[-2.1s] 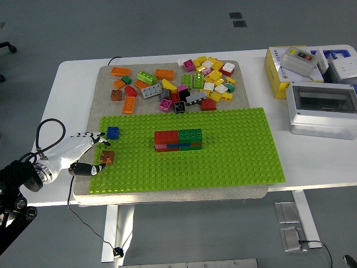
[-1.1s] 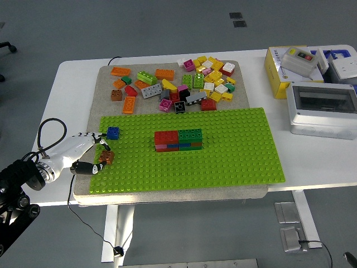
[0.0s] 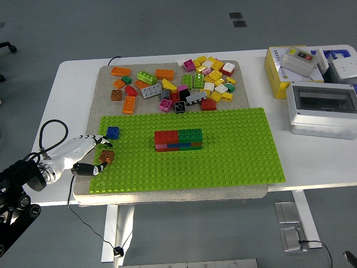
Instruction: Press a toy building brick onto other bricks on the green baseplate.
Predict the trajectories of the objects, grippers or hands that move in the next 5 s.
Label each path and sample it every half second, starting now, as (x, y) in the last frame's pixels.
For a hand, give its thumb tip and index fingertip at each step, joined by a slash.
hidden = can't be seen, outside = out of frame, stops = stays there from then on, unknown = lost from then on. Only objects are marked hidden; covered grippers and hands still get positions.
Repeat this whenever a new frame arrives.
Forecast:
brown square brick: (107, 157) (107, 157) (103, 153) (117, 137) (162, 113) (180, 115) (187, 119) (175, 118) (163, 120) (160, 132) (160, 132)
left robot hand: (106, 164)/(112, 146) (106, 164)/(111, 148) (103, 159)/(107, 146) (116, 143)/(120, 129) (162, 119)/(165, 104) (179, 121)/(182, 107) (186, 126)/(189, 111) (175, 125)/(177, 111) (163, 127)/(164, 112) (160, 138)/(158, 124) (161, 138)/(158, 124)
right robot hand: (345, 252)/(356, 248) (345, 252)/(356, 248) (346, 251)/(356, 247) (347, 251)/(356, 247) (349, 251)/(356, 247) (348, 249)/(356, 245) (348, 249)/(356, 245) (350, 253)/(356, 249) (351, 256)/(356, 251) stops

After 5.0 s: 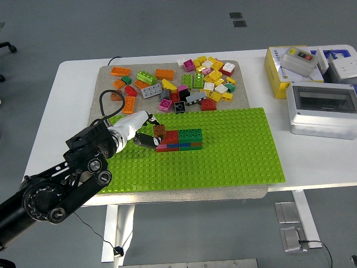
brown square brick: (160, 132) (168, 126) (173, 132) stops
left robot hand: (161, 138)/(158, 124) (168, 133)/(167, 119) (173, 138)/(171, 124) (173, 139)/(171, 125) (172, 139)/(171, 125) (172, 140)/(170, 125) (171, 141)/(169, 126) (172, 142)/(169, 126) (171, 143)/(168, 127) (171, 145)/(169, 127) (172, 145)/(172, 125)
human hand on the left: outside outside outside outside outside (5, 14)/(4, 18) (27, 32)/(26, 37) (68, 33)/(68, 39) (76, 27)/(75, 32) outside outside
human hand on the right: outside outside outside outside outside outside outside (156, 13)/(159, 16) (175, 29)/(178, 31) (164, 28)/(168, 30) (90, 27)/(93, 28)

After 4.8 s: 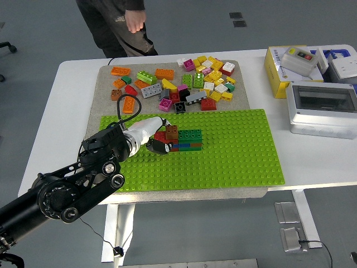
left robot hand: (171, 145)/(170, 125) (173, 144)/(174, 125) (174, 132)/(175, 112) (177, 130)/(174, 114) (178, 132)/(172, 120) (177, 139)/(172, 128) (178, 143)/(172, 132) (179, 143)/(173, 132) (181, 126)/(175, 115) (150, 117)/(147, 102) (128, 127)/(129, 109)
right robot hand: (352, 253)/(356, 250) (352, 253)/(356, 250) (353, 253)/(356, 250) (353, 253)/(356, 250) (353, 253)/(356, 249) (354, 253)/(356, 249) (353, 253)/(356, 249) (353, 252)/(356, 248) (353, 252)/(356, 248) (349, 256)/(356, 251) (341, 258)/(354, 253)
human hand on the right: (129, 30)/(133, 32) (31, 22)/(33, 23) outside outside outside outside outside outside outside outside outside

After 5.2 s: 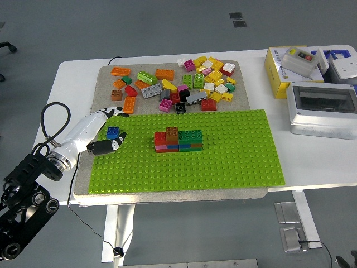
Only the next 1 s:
left robot hand: (125, 134)/(128, 116) (110, 138)/(115, 117) (115, 137)/(117, 114)
right robot hand: (337, 257)/(352, 252) (338, 254)/(352, 250) (342, 251)/(355, 247)

